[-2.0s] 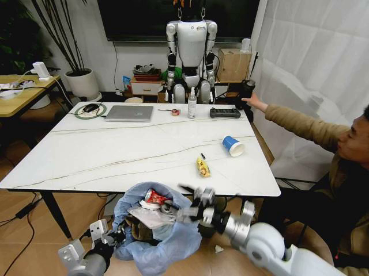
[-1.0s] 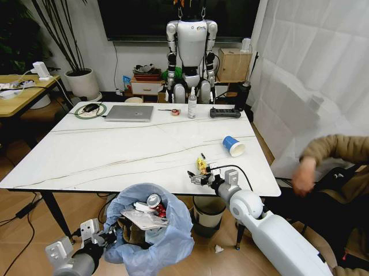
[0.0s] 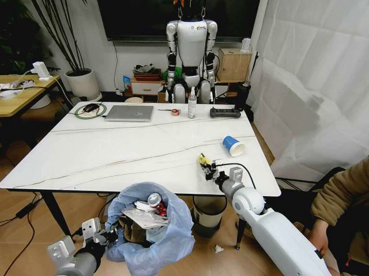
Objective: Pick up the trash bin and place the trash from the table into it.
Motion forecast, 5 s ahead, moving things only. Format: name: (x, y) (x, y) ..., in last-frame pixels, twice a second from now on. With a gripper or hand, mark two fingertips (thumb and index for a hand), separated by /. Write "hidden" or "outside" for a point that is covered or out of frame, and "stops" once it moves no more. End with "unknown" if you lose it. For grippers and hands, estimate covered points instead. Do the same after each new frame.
yellow snack wrapper: (204, 162) (174, 147) (155, 179) (151, 200) (152, 207) (151, 207) (150, 208) (150, 209) (150, 208) stops
small black pen cap: (203, 156) (203, 156) (203, 156) (203, 156) hidden hidden (203, 156) (203, 156) (201, 156) (196, 149) (170, 158)
red soda can: (158, 205) (159, 205) (160, 204) (159, 207) (158, 209) (157, 211) (157, 212) (157, 213) (157, 211) stops
hand on the right: (327, 267)/(326, 274) outside outside outside outside outside outside outside outside outside (306, 258)/(301, 267)
robot's right gripper: (204, 167)/(202, 167) (177, 156)/(177, 156) (153, 196)/(153, 196) (161, 196)/(154, 202) (189, 154)/(172, 158) (198, 149)/(182, 152) (206, 153)/(190, 157) (209, 157)/(200, 159) (204, 160)/(204, 160) (202, 151)/(202, 151) (176, 155)/(176, 155)

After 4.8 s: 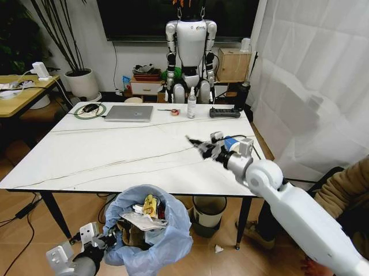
small black pen cap: (189, 139) (142, 186) (149, 199) hidden hidden hidden hidden hidden hidden hidden hidden
blue paper cup: (234, 146) (234, 146) (234, 146) (234, 146) (234, 146) (234, 146) (233, 146) (231, 146) (229, 144) (198, 131) (140, 169)
robot's right gripper: (198, 141)/(198, 141) (148, 188)/(148, 188) (151, 190)/(148, 193) (173, 153)/(160, 161) (229, 144)/(212, 145) (242, 151)/(226, 150) (234, 149)/(221, 148) (228, 148)/(224, 148) (224, 146)/(224, 146) (193, 132)/(193, 132) (142, 179)/(142, 179)

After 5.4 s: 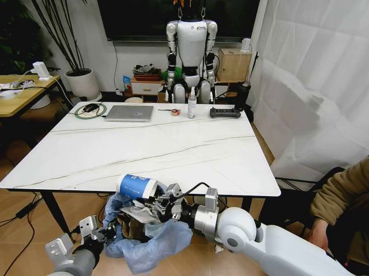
trash bin with blue liner: (148, 224) (147, 224) (146, 225) (150, 225) (153, 227) (152, 228) (153, 223) (153, 224) (156, 229) (156, 233) (155, 233)
blue paper cup: (137, 187) (138, 193) (140, 198) (145, 200) (150, 202) (152, 205) (151, 198) (152, 199) (155, 207) (154, 211) (152, 211)
black water bottle: (242, 96) (242, 96) (242, 96) (242, 96) (242, 96) (242, 96) (242, 96) (242, 96) (243, 94) (244, 90) (245, 87)
hand on the left: (326, 250)/(317, 255) (326, 252)/(317, 255) (330, 252)/(320, 256) (329, 251)/(319, 256) (327, 251)/(318, 255) (327, 250)/(318, 255) (327, 250)/(318, 255) (327, 251)/(318, 255) (329, 251)/(320, 255) (332, 251)/(325, 255) (334, 250)/(328, 254)
robot's left gripper: (116, 219)/(116, 219) (115, 219)/(115, 219) (114, 220)/(114, 220) (119, 219)/(119, 219) (123, 217)/(123, 217) (123, 219)/(123, 219) (123, 212)/(123, 212) (123, 211)/(124, 211) (127, 220)/(127, 220) (127, 228)/(127, 228) (125, 226)/(125, 226)
robot's right gripper: (140, 200)/(140, 200) (143, 200)/(140, 204) (153, 189)/(141, 199) (220, 165)/(201, 171) (273, 196)/(250, 200) (289, 198)/(264, 201) stops

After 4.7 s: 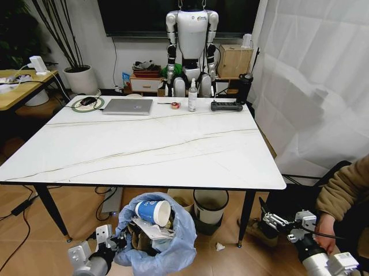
trash bin with blue liner: (156, 234) (155, 233) (155, 232) (154, 234) (152, 236) (150, 238) (144, 246) (141, 248) (141, 245) stops
blue paper cup: (153, 212) (152, 210) (152, 210) (151, 212) (149, 215) (147, 218) (141, 229) (137, 232) (137, 228) stops
black water bottle: (244, 89) (245, 86) (246, 82) (247, 79) (248, 75) (249, 72) (250, 68) (251, 64) (252, 61) (253, 56) (254, 52)
hand on the left: (333, 251)/(326, 255) (336, 250)/(329, 254) (338, 249)/(331, 254) (342, 248)/(334, 253) (345, 246)/(337, 251) (349, 245)/(340, 249) (353, 243)/(344, 248) (357, 240)/(348, 245) (360, 239)/(351, 243) (363, 237)/(354, 241) (366, 235)/(357, 240)
hand on the right: outside outside outside outside outside (329, 252)/(326, 262) (331, 250)/(328, 261) (332, 249)/(330, 259) (331, 248)/(332, 257) (334, 246)/(335, 256) (338, 244)/(339, 254)
robot's left gripper: (127, 228)/(127, 228) (125, 226)/(125, 226) (126, 225)/(126, 225) (127, 225)/(127, 225) (126, 227)/(126, 227) (123, 233)/(123, 233) (118, 247)/(118, 247) (114, 249)/(114, 249) (115, 245)/(115, 245) stops

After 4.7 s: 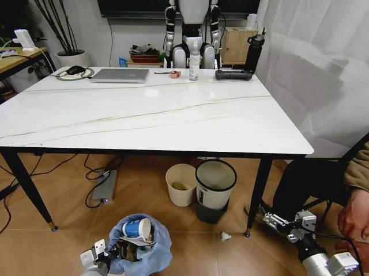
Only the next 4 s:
black water bottle: (254, 55) (254, 51) (255, 47) stops
hand on the left: (365, 236)/(356, 241) (367, 235)/(359, 239) (368, 233)/(361, 237) stops
hand on the right: (336, 245)/(337, 255) (339, 244)/(340, 253) (342, 242)/(343, 251) stops
robot's left gripper: (115, 246)/(115, 246) (115, 246)/(115, 246) (115, 245)/(115, 245) (114, 243)/(114, 243) (112, 243)/(119, 239) (99, 246)/(116, 238) (102, 189)/(126, 190) (110, 181)/(135, 184) (109, 182)/(135, 185)

